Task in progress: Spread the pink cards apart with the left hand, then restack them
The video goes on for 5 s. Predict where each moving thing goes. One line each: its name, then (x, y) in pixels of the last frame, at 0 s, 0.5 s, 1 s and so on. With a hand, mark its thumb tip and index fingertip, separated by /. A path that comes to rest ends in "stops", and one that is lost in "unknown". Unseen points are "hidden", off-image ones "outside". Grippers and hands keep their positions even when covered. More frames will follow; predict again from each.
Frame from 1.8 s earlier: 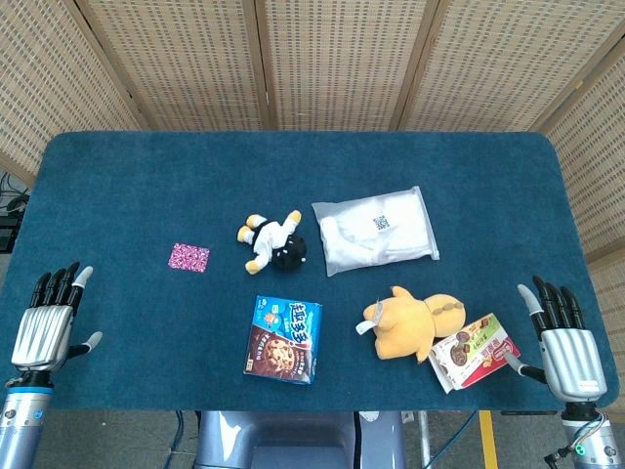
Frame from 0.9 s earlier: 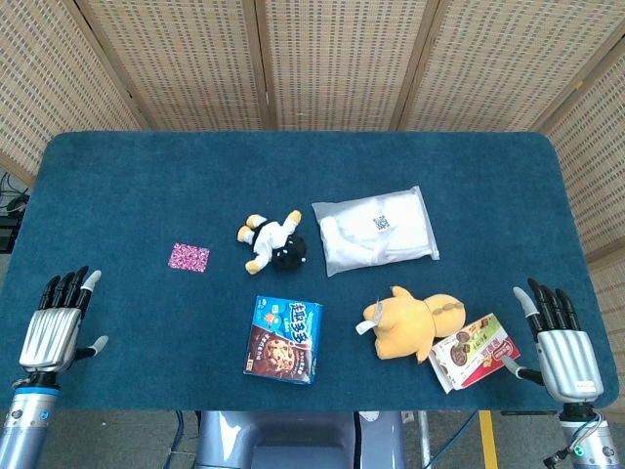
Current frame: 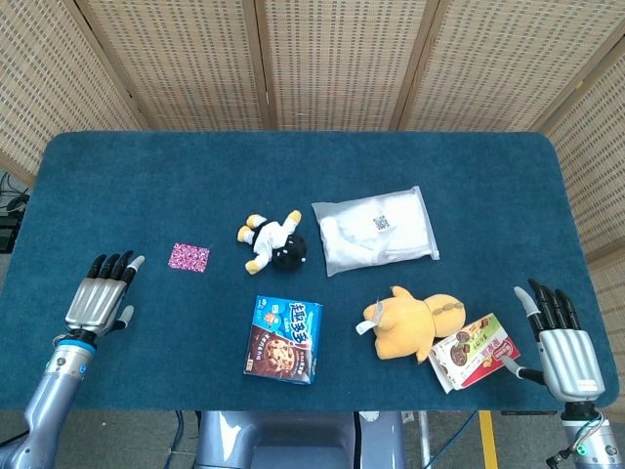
pink patterned card: (188, 258) (188, 258) (188, 258) (188, 258) (186, 257) (174, 256) (149, 258) (131, 261) stops
left robot hand: (131, 308)/(142, 258) (147, 294)/(161, 255) (163, 291)/(174, 259) (180, 291)/(189, 262) (182, 293)/(192, 261) (172, 295)/(182, 260) (150, 296)/(158, 260) (133, 298)/(140, 261) (149, 293)/(158, 257) (161, 292)/(169, 256) (167, 292)/(175, 257)

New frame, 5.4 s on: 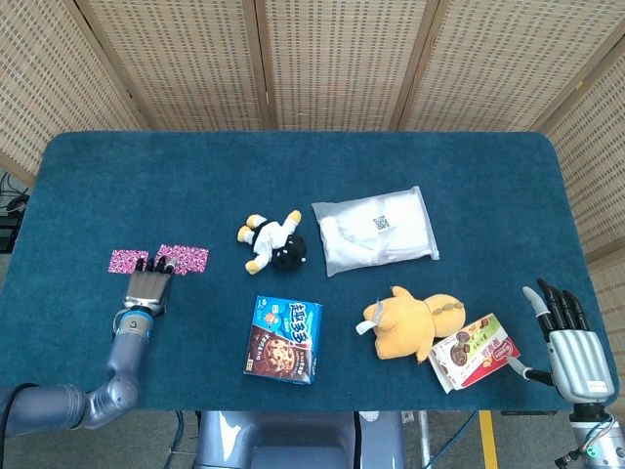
pink patterned card: (174, 259) (172, 268) (178, 278) (177, 283) stops
left robot hand: (165, 296)/(173, 260) (165, 306)/(173, 269) (169, 316)/(177, 279) (166, 324)/(175, 287) (164, 324)/(173, 284) (159, 304)/(164, 257) (155, 277)/(153, 220) (177, 260)/(182, 211) (183, 271)/(187, 221) (181, 273)/(185, 235) (181, 273)/(185, 237)

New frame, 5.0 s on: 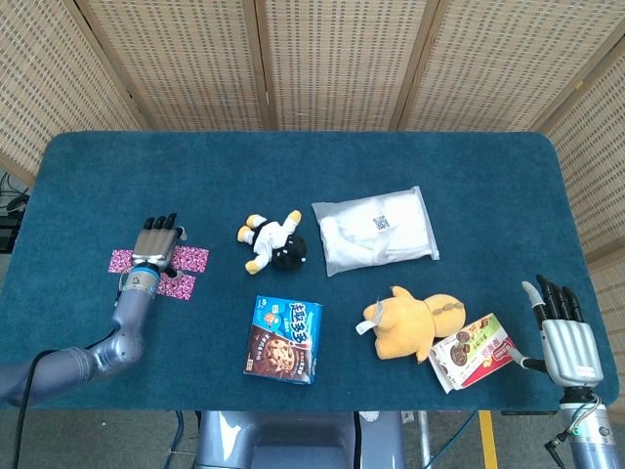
pink patterned card: (188, 259) (188, 259) (188, 259) (188, 259) (188, 259) (188, 259) (185, 258) (184, 257) (179, 254) (166, 252) (138, 254)
left robot hand: (181, 273)/(185, 237) (185, 272)/(189, 239) (186, 272)/(191, 240) (187, 272)/(192, 242) (187, 272)/(191, 244) (187, 271)/(190, 245) (184, 270)/(187, 245) (183, 269)/(186, 245) (177, 265)/(180, 242) (163, 264)/(166, 240) (135, 267)/(136, 242)

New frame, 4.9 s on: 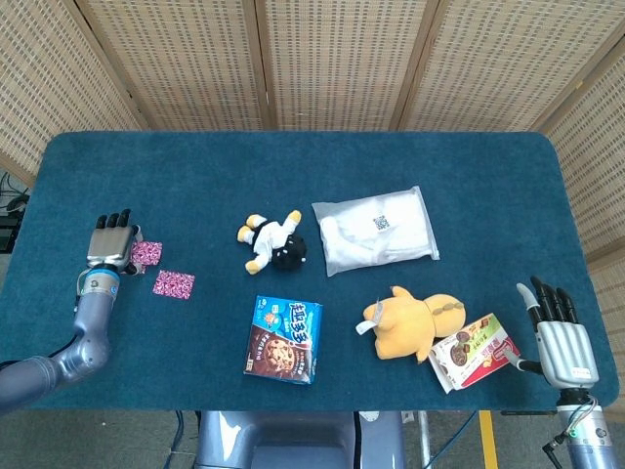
pink patterned card: (143, 252) (125, 259) stops
left robot hand: (140, 266)/(141, 240) (121, 272)/(121, 247) (123, 272)/(122, 246) (123, 273)/(121, 247) (122, 273)/(120, 246) (126, 273)/(123, 242) (148, 283)/(149, 250) (171, 296)/(175, 262) (171, 298)/(177, 265) stops

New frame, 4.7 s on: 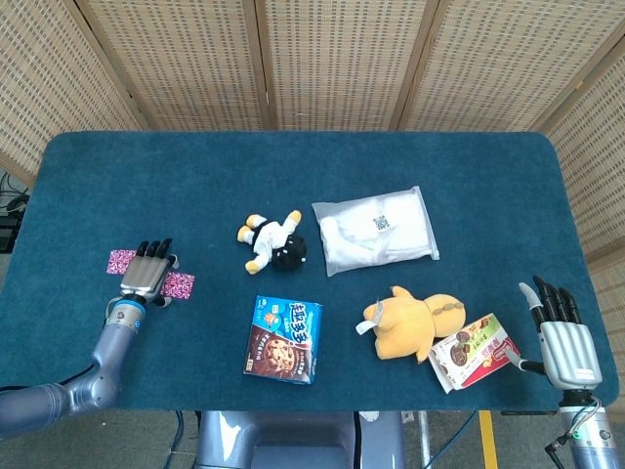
pink patterned card: (175, 284) (175, 284) (174, 287) (173, 287) (171, 285) (161, 275) (136, 263) (127, 260) stops
left robot hand: (170, 298)/(177, 267) (170, 299)/(177, 270) (170, 299)/(176, 273) (169, 298)/(175, 272) (167, 297)/(172, 270) (156, 288)/(160, 262) (132, 276)/(133, 250) (124, 273)/(122, 246) (123, 275)/(120, 249) (120, 275)/(118, 248) (120, 274)/(118, 244)

